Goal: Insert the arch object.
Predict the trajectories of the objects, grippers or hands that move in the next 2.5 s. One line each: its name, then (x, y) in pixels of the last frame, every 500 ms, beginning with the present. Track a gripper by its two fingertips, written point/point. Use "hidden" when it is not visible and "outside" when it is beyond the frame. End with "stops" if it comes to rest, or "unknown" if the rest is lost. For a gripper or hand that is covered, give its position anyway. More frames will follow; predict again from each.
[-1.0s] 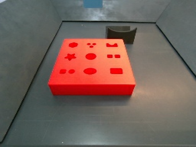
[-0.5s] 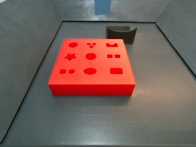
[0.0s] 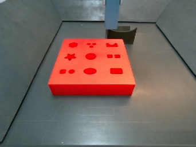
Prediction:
blue arch peg: (112, 11) (117, 21) (116, 27) (114, 33) (113, 38) (114, 41)
robot gripper: (104, 6)/(120, 4) (110, 18)/(125, 18) (109, 24)/(124, 24) (108, 32)/(122, 32) (106, 38)/(120, 39) (107, 41)/(120, 41)

